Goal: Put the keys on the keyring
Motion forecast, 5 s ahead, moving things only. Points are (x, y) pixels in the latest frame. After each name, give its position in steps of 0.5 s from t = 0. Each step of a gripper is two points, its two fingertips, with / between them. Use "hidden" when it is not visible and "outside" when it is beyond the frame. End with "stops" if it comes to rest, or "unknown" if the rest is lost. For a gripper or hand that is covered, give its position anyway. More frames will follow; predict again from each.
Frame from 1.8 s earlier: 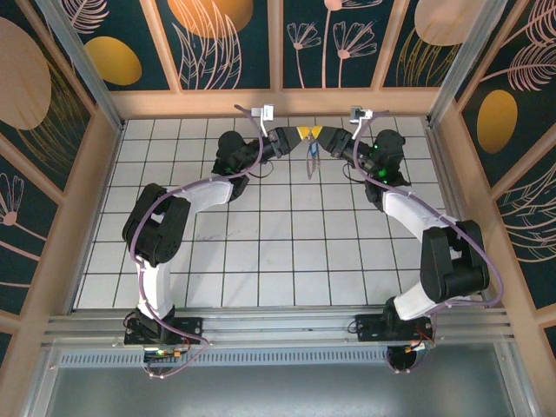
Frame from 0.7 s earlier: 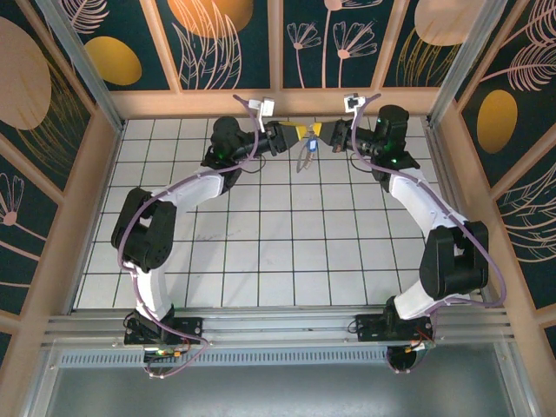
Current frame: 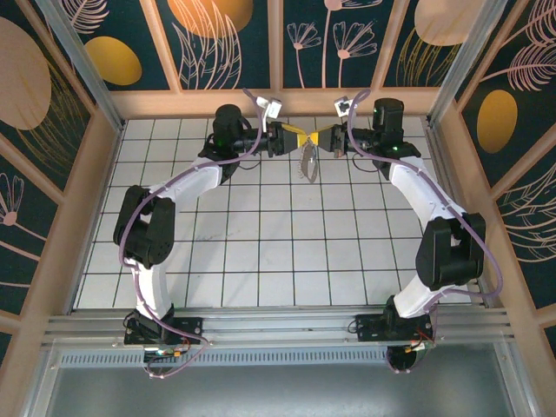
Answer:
robot's left gripper: (303, 133)/(306, 137) (305, 134)/(307, 137) (310, 136)/(310, 137) (309, 137)/(309, 137) (307, 144)/(307, 144) (307, 143)/(307, 143) (307, 144)/(307, 144) (309, 141)/(309, 141) (309, 140)/(309, 140) (311, 143)/(311, 143) (314, 149)/(314, 149)
robot's right gripper: (312, 136)/(312, 136) (312, 134)/(312, 134) (311, 133)/(311, 133) (312, 134)/(312, 134) (327, 132)/(331, 132) (339, 148)/(345, 149) (339, 169)/(345, 169) (326, 173)/(333, 171) (319, 174)/(326, 173) (316, 172)/(322, 169) (311, 166)/(317, 163)

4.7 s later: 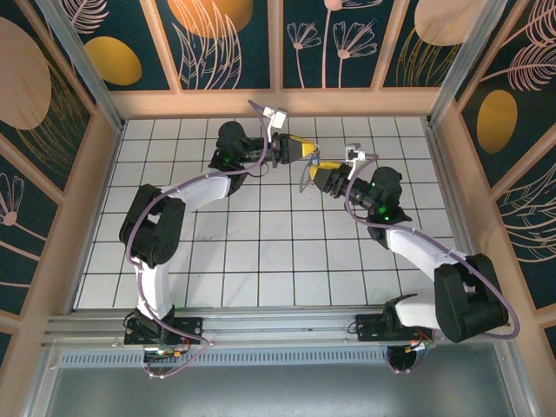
key with blue tag: (315, 160) (316, 161) (317, 161) (321, 161) (325, 160) (323, 154) (324, 152) (324, 151) (322, 149) stops
robot's right gripper: (312, 167)/(318, 164) (310, 166)/(315, 163) (312, 166)/(313, 166) (317, 168)/(317, 167) (321, 166)/(321, 166) (319, 159)/(319, 159) (316, 158)/(316, 157) (321, 155)/(322, 155) stops

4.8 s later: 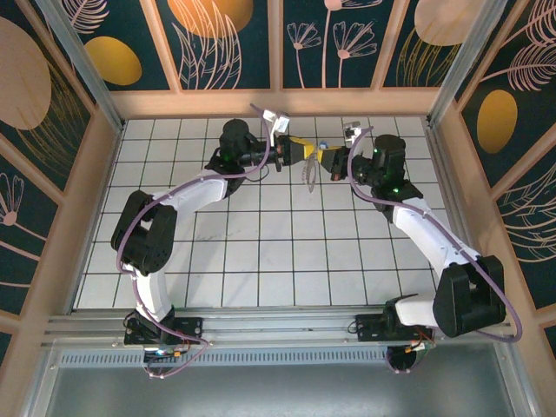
metal key organizer with rings: (310, 171) (311, 173) (311, 171) (314, 169) (326, 166) (330, 166) (322, 167) (322, 158) (319, 164) (314, 172) (307, 183)
key with blue tag: (322, 147) (321, 146) (322, 146) (323, 145) (329, 141) (332, 139) (329, 141) (325, 142) (315, 159) (304, 180) (291, 206)
robot's left gripper: (312, 147)/(312, 147) (312, 147)/(312, 147) (311, 147)/(311, 147) (312, 147)/(312, 147) (308, 145)/(311, 149) (290, 131)/(296, 135) (284, 132)/(291, 135) stops
robot's right gripper: (320, 151)/(320, 151) (317, 152)/(318, 152) (315, 153)/(315, 153) (320, 151)/(321, 151) (328, 142)/(328, 142) (329, 146)/(329, 146) (326, 146)/(326, 146) (321, 146)/(322, 146) (311, 161)/(311, 161) (301, 181)/(301, 181) (285, 203)/(290, 203)

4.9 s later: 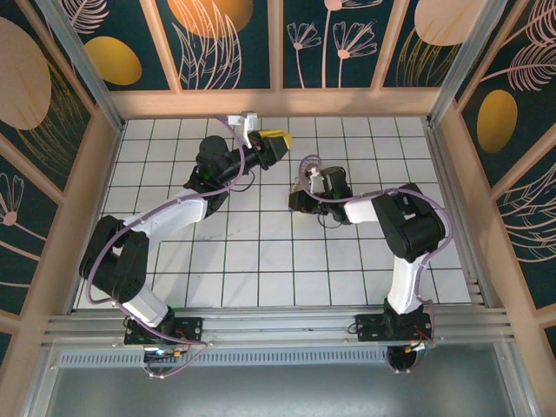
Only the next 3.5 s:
robot's left gripper: (283, 133)/(290, 136) (282, 134)/(291, 138) (255, 134)/(276, 141) (173, 176)/(206, 174) (147, 201)/(180, 195) (147, 195)/(179, 189) stops
robot's right gripper: (288, 201)/(293, 202) (283, 194)/(292, 194) (326, 158)/(345, 159) (374, 159)/(397, 172) (385, 167)/(410, 181) (380, 178)/(409, 187) (377, 189)/(406, 194) (376, 188)/(405, 193)

